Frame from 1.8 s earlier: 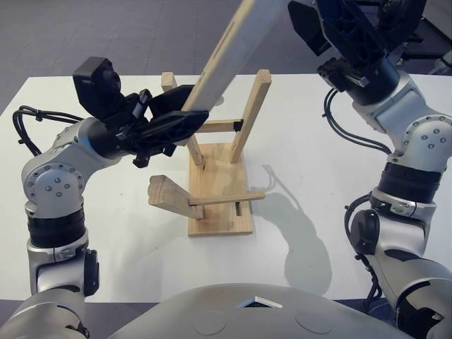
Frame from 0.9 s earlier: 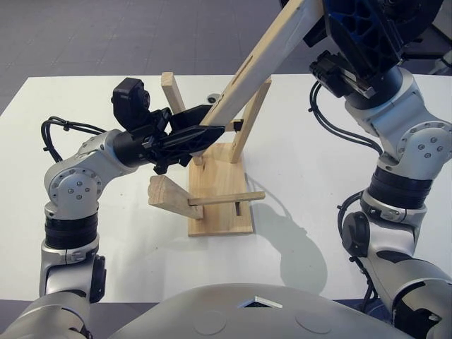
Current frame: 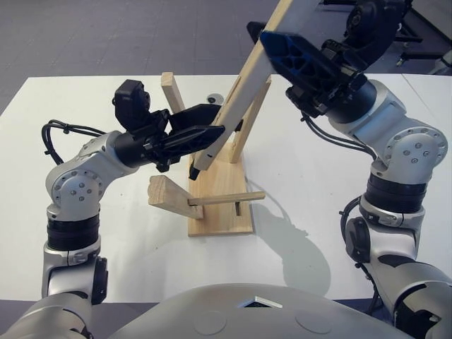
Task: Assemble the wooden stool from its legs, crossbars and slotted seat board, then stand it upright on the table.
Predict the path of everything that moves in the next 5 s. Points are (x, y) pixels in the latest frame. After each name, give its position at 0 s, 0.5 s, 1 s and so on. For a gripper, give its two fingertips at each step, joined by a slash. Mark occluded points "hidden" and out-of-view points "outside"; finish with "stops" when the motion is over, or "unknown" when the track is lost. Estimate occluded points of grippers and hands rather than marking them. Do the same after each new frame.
wooden stool leg: (251, 80) (327, 92) (321, 168) (319, 192) (319, 181) (310, 182) (304, 178) (303, 181) (304, 185) (303, 190) (302, 189)
partly assembled wooden stool: (214, 164) (214, 164) (215, 164) (215, 164) (224, 161) (225, 160) (230, 160) (229, 160) (228, 160) stops
left gripper: (222, 106)/(225, 129) (155, 64)/(170, 89) (145, 177)/(167, 188) (163, 183)/(184, 197) (174, 172)/(192, 189) (169, 161)/(189, 179) (181, 153)/(203, 164) (171, 148)/(195, 157) (148, 49)/(185, 58) (167, 77)/(202, 96) (170, 100)/(202, 126)
right gripper: (247, 25)/(261, 32) (318, 63)/(321, 81) (323, 144)/(318, 158) (322, 171)/(319, 185) (321, 159)/(320, 174) (309, 160)/(309, 179) (301, 156)/(302, 177) (297, 160)/(297, 185) (299, 165)/(298, 189) stops

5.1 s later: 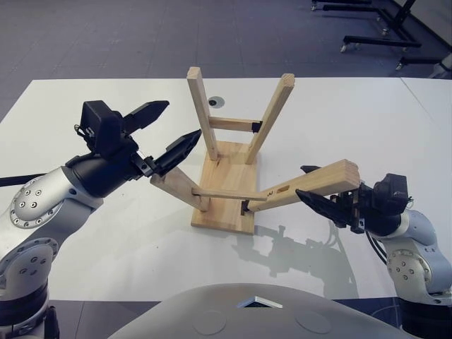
left gripper: (169, 102)/(201, 129) (169, 104)/(201, 132) (169, 103)/(201, 132) (168, 104)/(201, 132) (170, 106)/(202, 132) (173, 105)/(204, 129) (174, 106)/(206, 130) (175, 106)/(207, 131) stops
right gripper: (300, 167)/(295, 190) (302, 164)/(296, 186) (294, 174)/(290, 198) (293, 175)/(290, 200) (295, 171)/(292, 194) (296, 168)/(292, 191) (296, 171)/(293, 195) (294, 172)/(292, 197) (292, 173)/(291, 199) (290, 176)/(290, 203) (289, 179)/(289, 207)

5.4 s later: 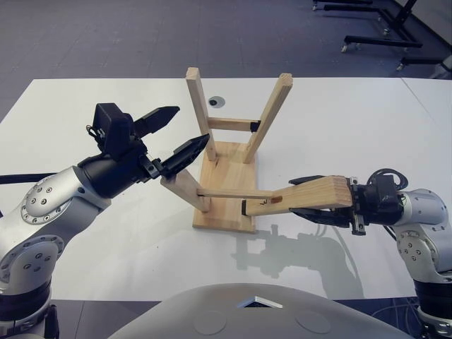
wooden stool leg: (299, 198) (295, 194) (288, 187) (279, 178) (271, 169) (264, 162) (255, 159) (244, 161) (241, 162) stops
partly assembled wooden stool: (226, 161) (222, 160) (217, 158) (211, 155) (204, 150) (199, 147) (192, 147) (179, 151) (176, 152) (174, 152) (178, 146)
left gripper: (179, 107)/(210, 134) (179, 107)/(210, 134) (172, 102)/(204, 127) (162, 94)/(195, 117) (153, 89)/(187, 110) (148, 87)/(182, 107) (141, 93)/(168, 112) (109, 96)/(117, 96) (113, 155)/(131, 160) (135, 157)/(157, 159) (142, 152)/(164, 154)
right gripper: (288, 182)/(289, 209) (285, 177)/(285, 204) (277, 170)/(279, 195) (269, 161)/(271, 186) (261, 152)/(263, 174) (254, 145)/(258, 165) (243, 143)/(247, 163) (233, 146)/(238, 167) (231, 146)/(235, 167) stops

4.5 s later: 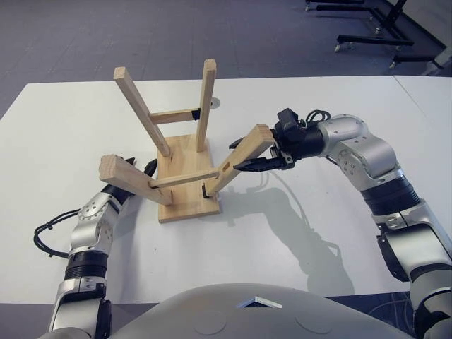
wooden stool leg: (239, 162) (240, 162) (240, 165) (235, 164) (231, 163) (227, 158) (223, 153) (220, 150) (224, 192) (231, 195) (249, 197)
partly assembled wooden stool: (174, 152) (178, 146) (182, 144) (182, 143) (182, 142) (179, 140) (174, 138) (172, 137) (206, 152) (207, 155) (215, 158)
left gripper: (135, 157)/(157, 159) (142, 152)/(164, 154) (146, 148)/(168, 152) (147, 148)/(169, 151) (146, 147)/(169, 150) (143, 146)/(166, 149) (138, 147)/(162, 149) (136, 147)/(160, 148) (172, 140)/(194, 145) (163, 154)/(187, 160) (165, 163)/(189, 172)
right gripper: (229, 147)/(233, 167) (230, 145)/(233, 167) (230, 149)/(230, 170) (224, 149)/(225, 171) (218, 148)/(220, 171) (214, 144)/(216, 166) (209, 139)/(212, 160) (206, 136)/(208, 157) (213, 180)/(215, 210) (255, 180)/(249, 207) (273, 166)/(254, 189)

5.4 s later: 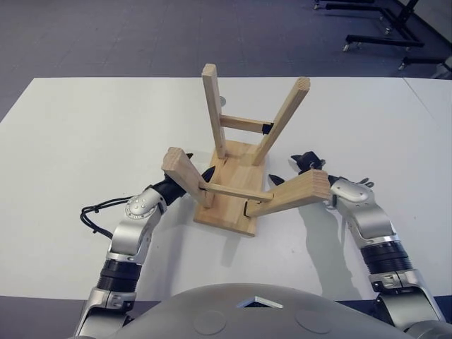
wooden stool leg: (288, 195) (287, 195) (286, 194) (285, 181) (284, 142) (282, 133) (273, 138) (280, 135) (288, 132) (295, 129) (295, 130)
partly assembled wooden stool: (234, 159) (234, 159) (233, 159) (233, 150) (230, 129) (227, 124) (222, 124) (227, 124) (232, 123) (236, 122) (236, 122)
left gripper: (194, 153)/(215, 166) (164, 162)/(189, 174) (163, 189)/(191, 198) (165, 184)/(192, 195) (170, 165)/(195, 176) (147, 151)/(172, 154) (144, 148)/(170, 148) (159, 148)/(184, 150) (173, 148)/(197, 151) (185, 147)/(207, 152) (183, 147)/(206, 151)
right gripper: (290, 156)/(268, 174) (298, 196)/(275, 215) (271, 221)/(258, 249) (263, 198)/(242, 222) (273, 173)/(249, 192) (295, 133)/(258, 162) (345, 43)/(278, 90) (313, 61)/(263, 105) (280, 79)/(248, 119) (263, 88)/(246, 123) (307, 56)/(299, 79)

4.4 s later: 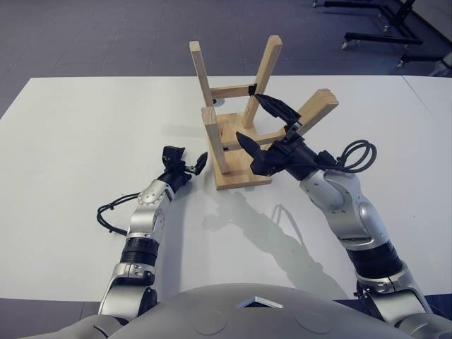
wooden stool leg: (295, 129) (295, 130) (296, 130) (296, 131) (297, 131) (296, 131) (296, 131) (294, 133) (281, 143) stops
left gripper: (185, 148)/(208, 152) (184, 147)/(206, 151) (182, 147)/(205, 150) (179, 147)/(201, 150) (141, 73)/(172, 76) (157, 65)/(189, 69) (176, 76)/(208, 84) (191, 86)/(221, 96) (187, 92)/(215, 101) (130, 75)/(152, 80) (131, 96)/(140, 99)
right gripper: (254, 94)/(236, 131) (299, 63)/(288, 88) (343, 31)/(341, 44) (350, 18)/(357, 21) (344, 58)/(351, 58) (340, 51)/(346, 52) (351, 55)/(359, 54) (348, 63)/(362, 61) (302, 84)/(333, 83) (330, 105)/(350, 103) (335, 117)/(342, 115)

